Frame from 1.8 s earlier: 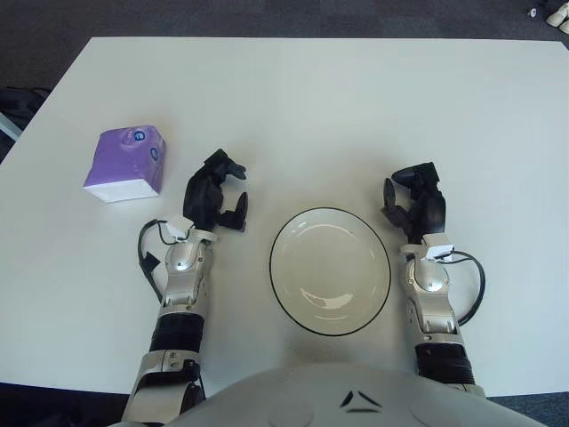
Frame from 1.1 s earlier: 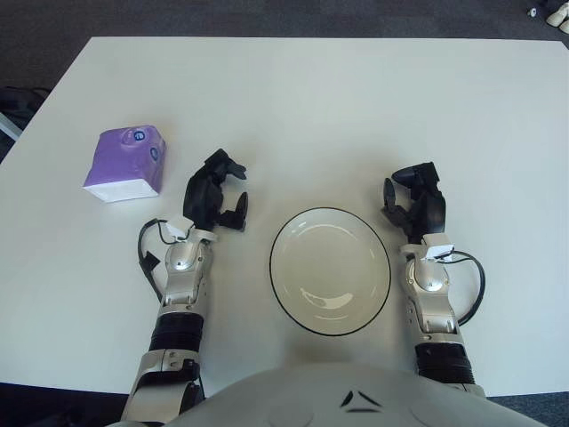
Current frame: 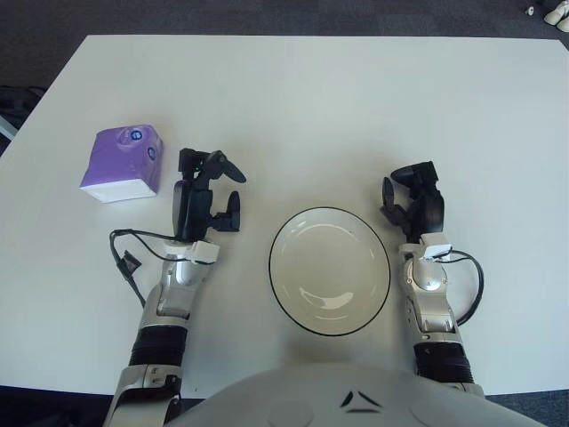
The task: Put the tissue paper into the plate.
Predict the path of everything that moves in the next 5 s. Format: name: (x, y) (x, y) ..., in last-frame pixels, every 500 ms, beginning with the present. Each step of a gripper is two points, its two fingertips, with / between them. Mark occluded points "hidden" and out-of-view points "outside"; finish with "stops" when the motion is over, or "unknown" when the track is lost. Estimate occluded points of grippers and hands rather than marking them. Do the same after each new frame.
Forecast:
left gripper: (235, 192)/(244, 181) (219, 172)/(227, 167) (205, 162)/(200, 133) (195, 166)/(185, 95) (175, 174)/(152, 76) (165, 182)/(138, 81) (163, 188)/(135, 91) (168, 196)/(147, 105) (170, 190)/(156, 104) (170, 186)/(158, 104) (169, 183)/(159, 105)

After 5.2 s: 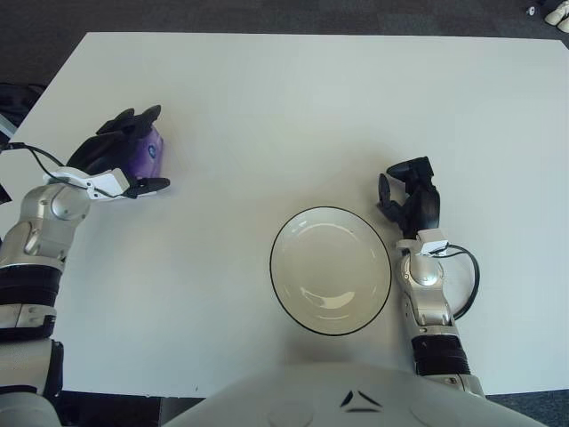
purple tissue pack: (124, 163) (122, 162) (122, 162) (121, 161) (120, 160) (121, 159) (123, 158) (127, 158) (132, 152) (136, 147) (140, 142)
left gripper: (169, 182)/(159, 106) (164, 183)/(156, 110) (161, 183)/(150, 108) (155, 184)/(142, 112) (153, 185)/(139, 117) (154, 184)/(142, 118) (156, 182)/(146, 120) (159, 178)/(154, 124) (163, 168)/(156, 122) (167, 159)/(153, 118) (170, 150)/(151, 113)

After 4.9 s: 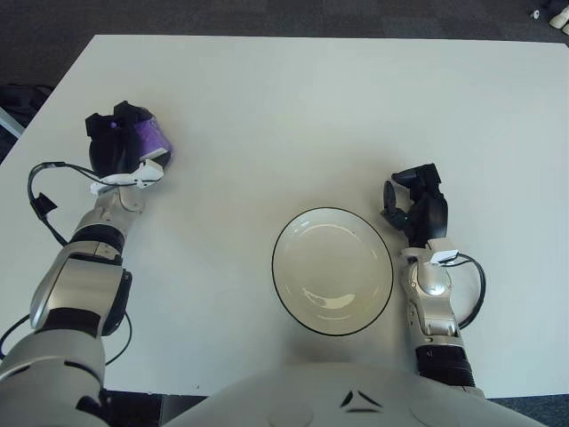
purple tissue pack: (138, 145) (150, 130) (188, 129) (221, 133) (241, 138) (255, 142) (265, 145) (254, 141) (259, 153) (276, 205) (275, 207)
left gripper: (169, 154)/(152, 116) (172, 133)/(148, 105) (200, 133)/(180, 105) (226, 139)/(210, 110) (243, 153)/(233, 121) (254, 170)/(253, 135) (262, 183)/(267, 146) (255, 181)/(262, 148) (254, 195)/(265, 165) (244, 253)/(273, 232) (243, 255)/(272, 234)

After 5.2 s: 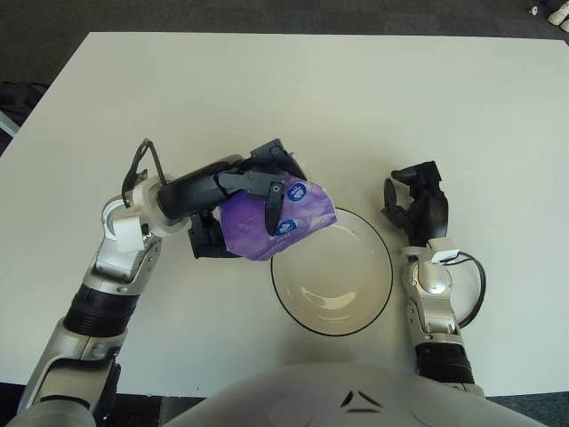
purple tissue pack: (275, 207) (306, 205) (321, 207) (321, 209) (324, 210) (330, 211) (339, 218) (342, 225) (337, 265) (335, 273) (334, 270)
left gripper: (243, 255)/(271, 235) (274, 246)/(309, 243) (288, 242)/(322, 250) (287, 244)/(321, 250) (291, 247)/(325, 247) (299, 251)/(332, 244) (310, 260)/(345, 239) (304, 248)/(373, 203) (288, 252)/(388, 198) (284, 227)/(372, 172) (283, 193)/(349, 137)

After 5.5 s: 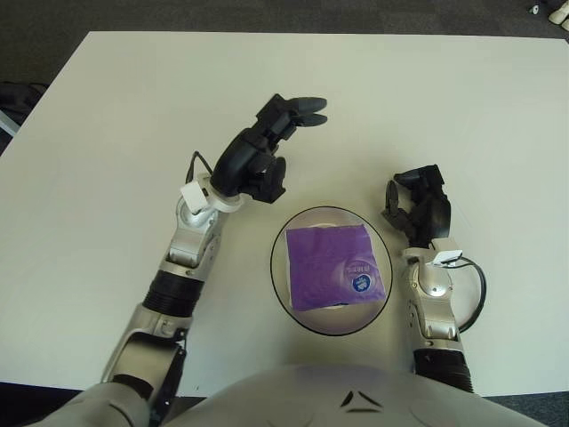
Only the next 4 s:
left gripper: (282, 158)/(325, 102) (262, 137)/(288, 101) (245, 127)/(254, 108) (235, 135)/(236, 123) (230, 143)/(235, 130) (248, 169)/(252, 161) (250, 176)/(253, 168) (252, 177)/(255, 171) (254, 178)/(257, 172)

